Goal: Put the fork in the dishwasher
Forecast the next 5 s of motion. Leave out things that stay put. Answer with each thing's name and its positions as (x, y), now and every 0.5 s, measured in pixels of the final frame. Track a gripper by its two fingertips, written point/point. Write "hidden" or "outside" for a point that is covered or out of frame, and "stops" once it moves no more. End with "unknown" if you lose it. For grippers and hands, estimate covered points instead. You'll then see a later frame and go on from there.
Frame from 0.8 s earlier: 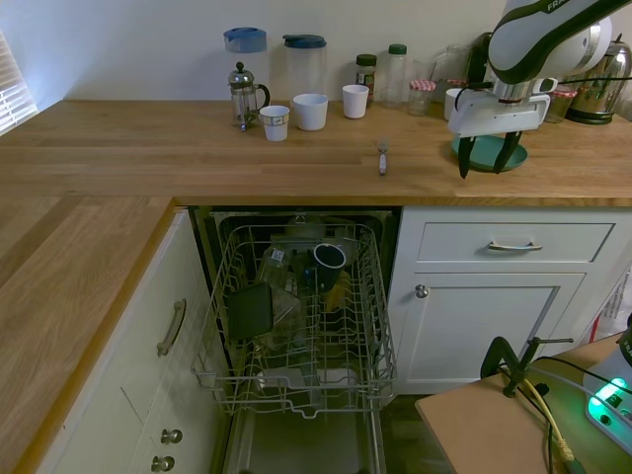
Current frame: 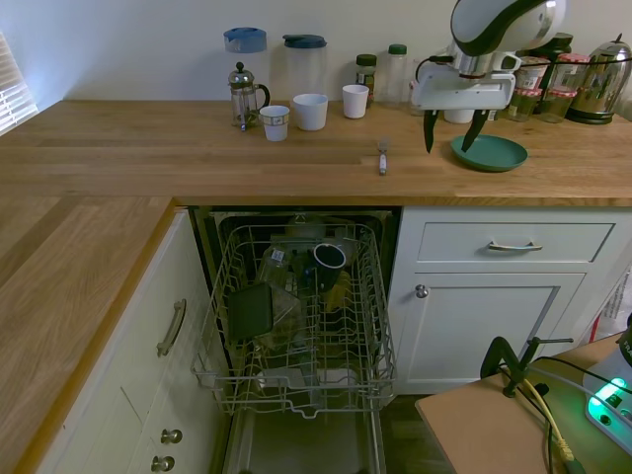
fork with white handle: (382, 158) (382, 158) (382, 158) (382, 158) (382, 158) (382, 158) (383, 158) (385, 156) (375, 151) (359, 163) (344, 196)
robot gripper: (429, 153)/(463, 152) (396, 143)/(431, 146) (372, 139)/(406, 145) (370, 153)/(402, 159) (370, 153)/(401, 158) (374, 156)/(396, 159) (380, 155)/(390, 157) (385, 153)/(389, 154) (376, 144)/(380, 145) (359, 153)/(363, 154) (344, 185)/(348, 186)

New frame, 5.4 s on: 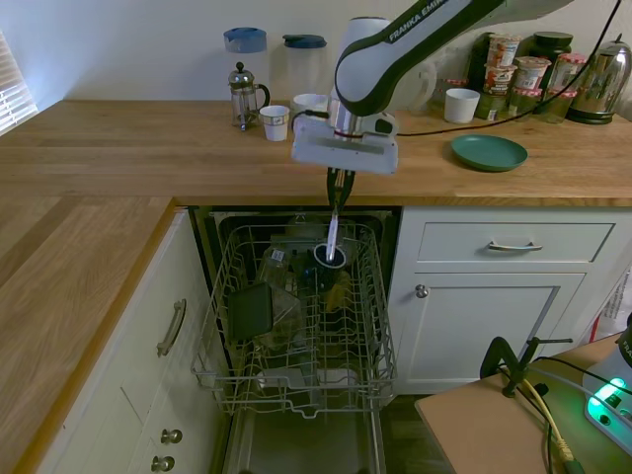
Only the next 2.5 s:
fork with white handle: (334, 224) (339, 275) (343, 320) (337, 329) (330, 339) (327, 344)
robot gripper: (334, 211)/(338, 212) (338, 262)/(342, 262) (341, 305)/(346, 305) (332, 301)/(351, 302) (324, 297)/(357, 299) (320, 295)/(359, 297)

